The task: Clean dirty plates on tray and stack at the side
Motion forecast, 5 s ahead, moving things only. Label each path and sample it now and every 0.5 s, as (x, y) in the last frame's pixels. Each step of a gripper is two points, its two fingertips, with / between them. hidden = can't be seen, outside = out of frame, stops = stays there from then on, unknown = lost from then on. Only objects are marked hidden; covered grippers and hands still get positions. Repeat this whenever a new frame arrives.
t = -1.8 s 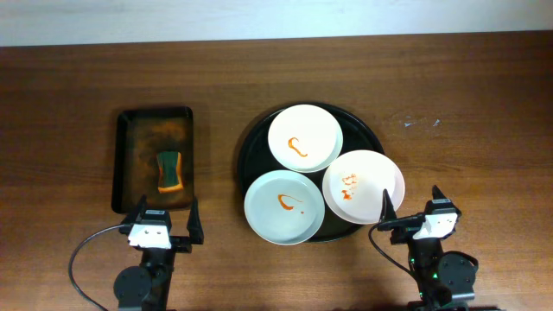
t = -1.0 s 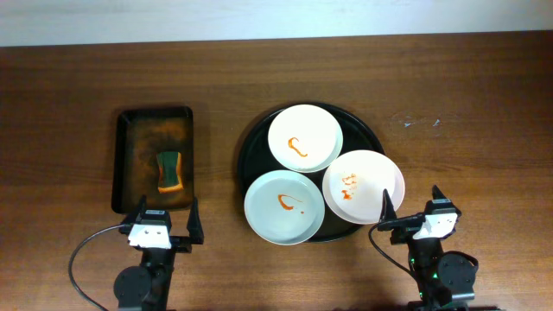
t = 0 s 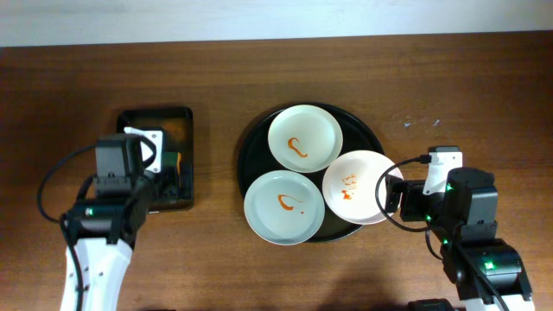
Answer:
green and orange sponge: (170, 171) (170, 172) (171, 168) (172, 149) (171, 143) (202, 143) (234, 143) (276, 147) (328, 169) (356, 185) (358, 184)
robot's left gripper: (143, 173)/(189, 172) (145, 153)/(176, 152) (171, 171)/(171, 171) (175, 149)/(175, 149) (157, 140)/(157, 140) (158, 139)/(158, 139) (151, 149)/(151, 149) (272, 145)/(272, 145) (325, 173)/(325, 173) (348, 179)/(348, 179) (369, 187)/(369, 187)
robot's right gripper: (388, 178)/(433, 176) (384, 180)/(429, 179) (383, 180)/(428, 179) (404, 176)/(450, 184) (403, 178)/(450, 186) (403, 180)/(450, 187) (401, 179)/(446, 190) (397, 187)/(419, 202) (394, 193)/(399, 196) (397, 195)/(397, 196) (399, 196)/(399, 197)

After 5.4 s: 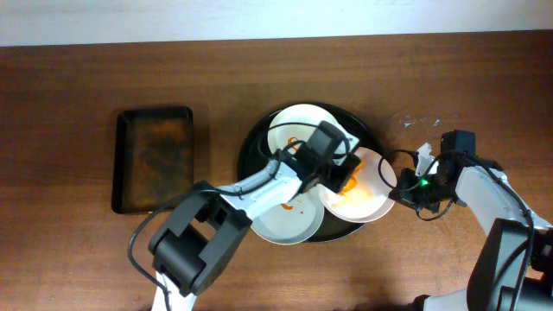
green and orange sponge: (347, 175) (341, 191) (343, 191) (324, 172) (308, 159) (292, 147) (320, 165) (347, 183) (349, 194) (348, 189) (342, 178)
pale pink plate: (357, 185) (355, 190) (356, 187) (357, 183) (362, 175) (366, 167) (361, 178) (355, 190) (357, 189) (362, 182) (366, 175)
light blue plate: (284, 207) (273, 202) (274, 204) (276, 206) stops
robot's left gripper: (347, 173)/(347, 173) (356, 199)/(356, 199) (336, 179)/(336, 179) (323, 168)/(323, 168) (304, 147)/(304, 147) (288, 144)/(288, 144) (338, 169)/(338, 169) (357, 189)/(357, 189) (349, 193)/(349, 193) (347, 193)/(347, 193) (349, 170)/(349, 170)
robot's right gripper: (390, 197)/(390, 197) (390, 197)/(390, 197) (390, 197)/(390, 197) (390, 198)/(390, 198) (406, 197)/(407, 197) (407, 166)/(408, 166) (391, 188)/(392, 188) (390, 200)/(390, 200) (407, 176)/(423, 183) (393, 195)/(393, 195) (395, 194)/(395, 194)

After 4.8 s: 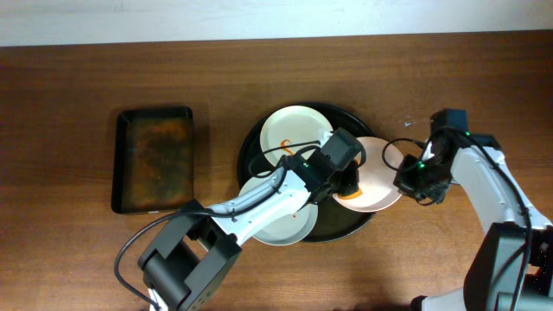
green and orange sponge: (349, 181) (330, 172) (312, 163) (250, 149) (231, 147) (227, 152) (222, 156) (221, 156) (248, 153) (310, 194) (320, 210)
pale pink plate: (365, 175) (366, 176) (367, 178) (365, 160) (388, 146) (422, 153) (437, 161) stops
light blue plate: (278, 208) (280, 209) (281, 210) (282, 211) (282, 211) (282, 211) (282, 211) (271, 222) (298, 206) (304, 208) (307, 210)
robot's left gripper: (347, 179)/(347, 179) (349, 189)/(349, 189) (317, 162)/(317, 162) (239, 142)/(239, 142) (227, 140)/(227, 140) (224, 150)/(224, 150) (217, 152)/(217, 152) (216, 152)/(216, 152) (244, 151)/(244, 151) (313, 194)/(313, 194) (321, 209)/(321, 209)
robot's right gripper: (400, 191)/(401, 191) (396, 194)/(396, 194) (395, 195)/(395, 195) (415, 160)/(415, 160) (416, 142)/(416, 142) (489, 185)/(489, 185) (346, 215)/(363, 221) (299, 241)/(313, 245) (336, 215)/(336, 216) (344, 215)/(344, 215) (346, 217)/(346, 217)

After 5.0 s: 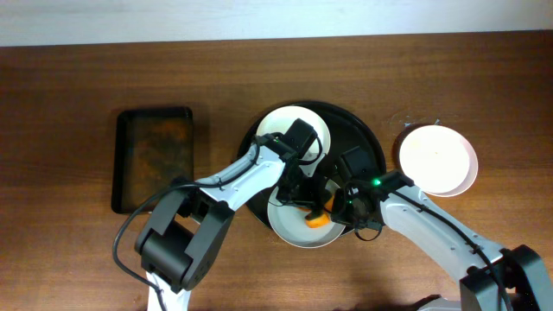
green and orange sponge: (320, 210) (292, 184) (270, 163) (268, 160) (262, 158) (251, 155) (240, 152) (235, 151) (235, 151) (235, 151) (292, 162)
light blue plate: (307, 210) (307, 210) (307, 210) (308, 210) (321, 201) (351, 178) (381, 154) hidden (439, 160) stops
cream white plate: (293, 140) (294, 139) (295, 139) (298, 139) (300, 139) (301, 138) (303, 138) (303, 137) (303, 137) (297, 146) (297, 160)
robot's left gripper: (321, 209)/(321, 209) (283, 186)/(283, 186) (282, 169)/(282, 169) (276, 182)/(276, 182) (232, 146)/(232, 146) (232, 147)/(232, 147) (232, 147)/(232, 147) (232, 147)/(232, 147) (231, 148)/(231, 148) (231, 148)/(231, 148) (294, 151)/(294, 151)
robot's right gripper: (346, 217)/(346, 217) (347, 218)/(347, 218) (347, 219)/(348, 219) (346, 220)/(346, 220) (338, 214)/(354, 217) (361, 182)/(361, 182) (416, 144)/(416, 144) (463, 145)/(463, 145) (353, 138)/(377, 140) (331, 145)/(331, 145) (331, 171)/(331, 171)

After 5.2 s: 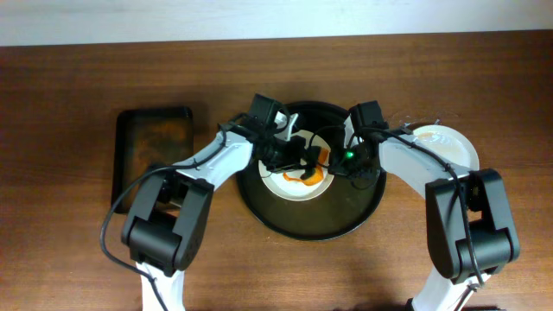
green and orange sponge: (314, 166) (290, 163) (262, 142) (270, 150) (254, 151) (217, 138) (159, 152) (156, 167) (153, 171) (158, 171) (158, 168)
cream white plate: (296, 165) (296, 165) (296, 165) (296, 165) (295, 167) (293, 170) (292, 170) (292, 170) (293, 171) (301, 173) (318, 175)
black rectangular tray: (153, 160) (153, 160) (153, 160) (153, 160) (153, 160) (153, 160) (152, 160) (143, 163) (135, 164) stops
robot's left gripper: (315, 165)/(315, 165) (290, 170)/(290, 170) (242, 122)/(242, 122) (275, 158)/(275, 158) (257, 154)/(257, 154) (222, 135)/(222, 135) (164, 155)/(164, 155) (158, 167)/(161, 166) (150, 169)/(150, 169) (151, 176)/(163, 173) (170, 176)/(182, 173)
robot's right gripper: (331, 171)/(331, 171) (331, 171)/(331, 171) (331, 172)/(331, 172) (331, 172)/(331, 172) (328, 175)/(328, 175) (328, 176)/(329, 177) (328, 176)/(329, 177) (328, 176)/(329, 177) (329, 179)/(330, 180) (326, 180)/(331, 181) (377, 151)/(377, 151)

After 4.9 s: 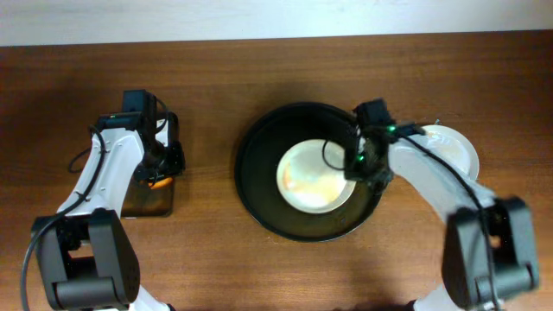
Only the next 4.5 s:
cream white plate: (315, 176) (330, 171) (334, 169) (335, 162) (338, 150) (348, 133) (385, 133) (444, 147) (439, 158) (439, 158)
robot's left gripper: (170, 176)/(181, 173) (170, 176)/(182, 172) (170, 175)/(182, 172) (170, 175)/(182, 172) (170, 175)/(182, 172) (170, 175)/(182, 172) (170, 175)/(182, 172) (170, 174)/(182, 171) (189, 188)/(204, 186) (146, 204)/(195, 204)
robot's right gripper: (356, 174)/(356, 174) (377, 149)/(397, 150) (355, 169)/(379, 173) (364, 174)/(364, 174) (371, 143)/(371, 143) (373, 128)/(373, 128) (420, 133)/(420, 133) (462, 158)/(474, 167) (387, 181)/(410, 185) (397, 199)/(445, 204)

